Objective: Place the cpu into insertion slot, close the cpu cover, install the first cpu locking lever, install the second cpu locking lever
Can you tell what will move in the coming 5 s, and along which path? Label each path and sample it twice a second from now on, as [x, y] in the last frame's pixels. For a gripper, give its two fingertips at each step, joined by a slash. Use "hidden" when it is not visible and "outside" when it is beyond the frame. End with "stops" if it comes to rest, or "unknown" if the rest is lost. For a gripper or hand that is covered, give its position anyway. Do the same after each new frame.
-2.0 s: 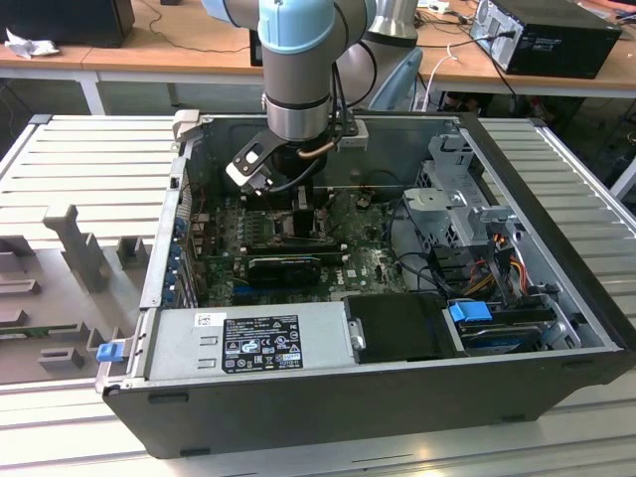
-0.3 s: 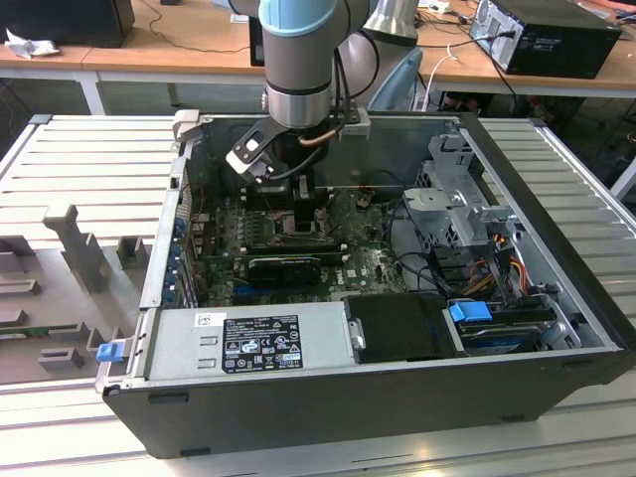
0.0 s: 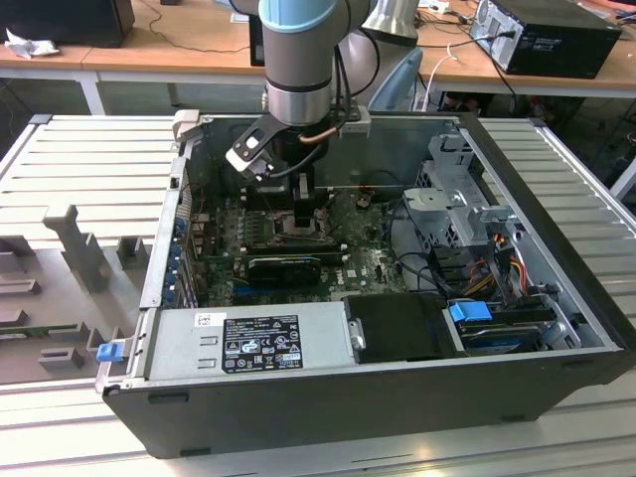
gripper: [302, 230]/[300, 211] [302, 221]/[301, 219] [302, 219]/[301, 218] [302, 217]/[302, 217] [302, 216]/[302, 216] [302, 216]/[302, 215] [303, 216]/[303, 216] [306, 215]/[306, 214] [306, 207]/[306, 206] stops

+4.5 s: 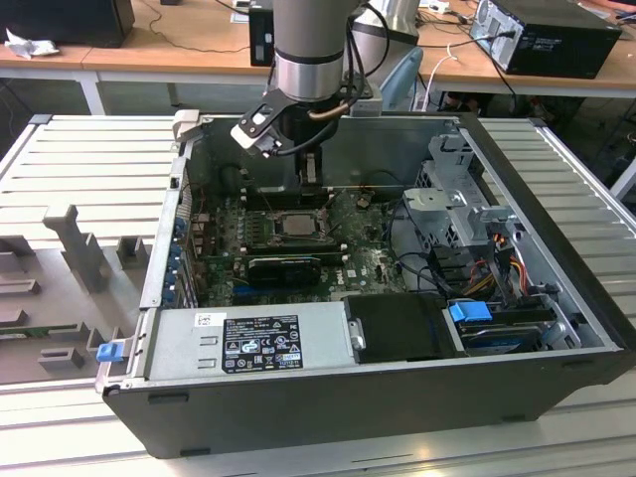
gripper: [308, 206]/[308, 206] [309, 206]/[309, 206] [320, 194]/[320, 194] [324, 193]/[324, 192] [326, 193]/[326, 192] [327, 193]/[327, 192] [332, 192]/[332, 192] [338, 192]/[338, 192] [345, 193]/[345, 193] [350, 196]/[350, 195] [359, 197]/[359, 197]

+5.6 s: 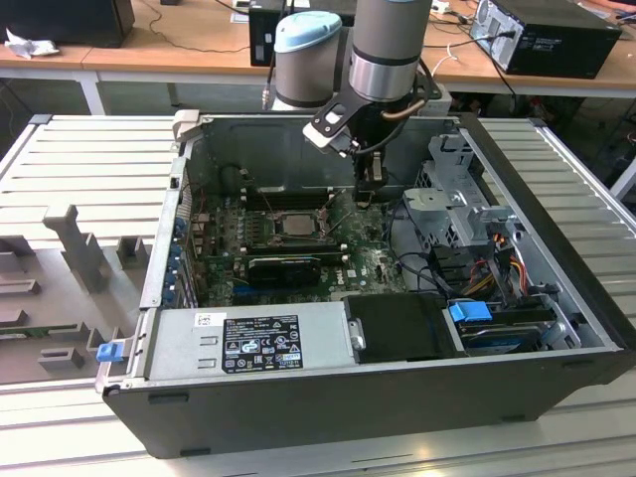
gripper: [361, 202]/[361, 202] [359, 204]/[359, 204] [357, 204]/[357, 204] [356, 204]/[355, 204] [352, 204]/[352, 204] [349, 204]/[349, 204] [348, 205]/[348, 204] [347, 205]/[346, 204] stops

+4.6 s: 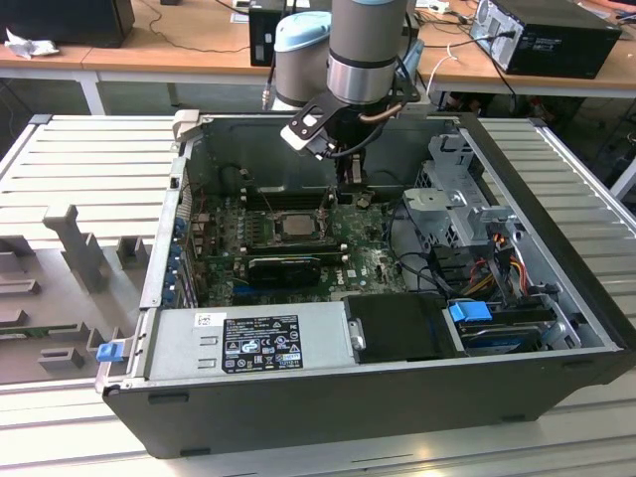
metal CPU socket cover: [326, 208] [325, 208] [324, 208] [323, 208] [322, 208] [314, 214] [303, 222] [299, 226] stops
gripper: [343, 205]/[343, 204] [342, 205]/[342, 204] [339, 205]/[339, 204] [338, 205]/[338, 204] [337, 205]/[336, 205] [334, 205]/[334, 205] [329, 207]/[329, 207] [325, 212]/[325, 212] [313, 214]/[313, 214] [304, 215]/[304, 214] [300, 215]/[300, 214]

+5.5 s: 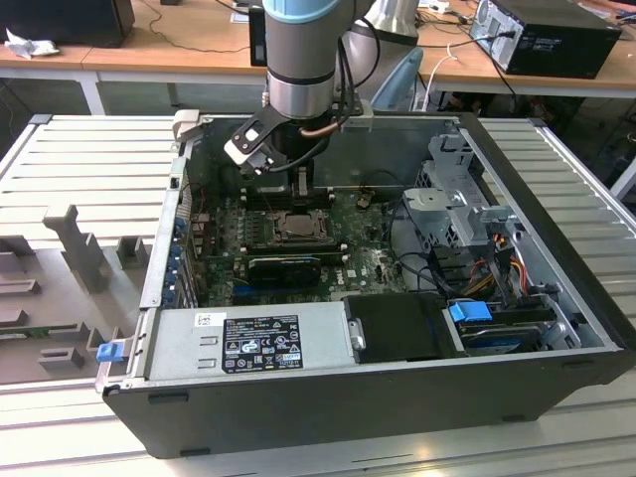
gripper: [299, 215]/[299, 214] [299, 214]/[299, 214] [299, 213]/[299, 213] [299, 211]/[299, 211] [299, 208]/[299, 208] [299, 204]/[299, 204] [299, 204]/[299, 204] [298, 204]/[298, 203] [296, 204]/[296, 204] [296, 203]/[296, 203] [296, 198]/[296, 198]

